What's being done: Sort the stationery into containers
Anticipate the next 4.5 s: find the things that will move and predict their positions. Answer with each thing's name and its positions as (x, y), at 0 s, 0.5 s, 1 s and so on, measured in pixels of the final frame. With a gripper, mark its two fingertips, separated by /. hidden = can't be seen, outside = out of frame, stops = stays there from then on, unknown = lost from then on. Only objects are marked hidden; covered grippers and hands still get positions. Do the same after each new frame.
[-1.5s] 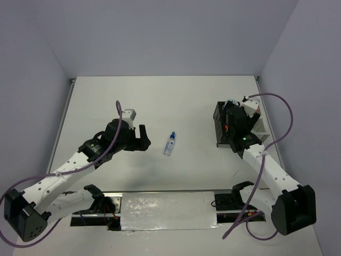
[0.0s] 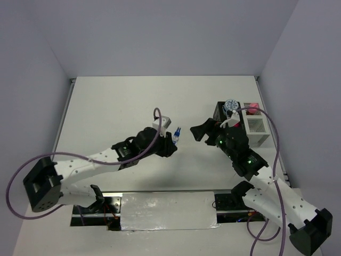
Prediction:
clear bottle with blue cap: (175, 140) (180, 141) (189, 132) hidden hidden hidden hidden (258, 132) stops
robot's left gripper: (171, 145)/(176, 148) (179, 145)/(183, 148) (169, 136)/(183, 144) (130, 139)/(147, 145) (126, 143)/(143, 151) (126, 145)/(142, 154) (114, 141)/(133, 144) (79, 127)/(102, 121) (44, 140)/(66, 131) (42, 146)/(63, 138)
robot's right gripper: (191, 128)/(205, 130) (174, 131)/(183, 131) (180, 128)/(185, 127) (242, 104)/(248, 107) (267, 110)/(273, 115) (259, 106)/(271, 116) (240, 99)/(259, 108) (233, 119)/(255, 120) (261, 142)/(284, 143) (262, 146)/(285, 147)

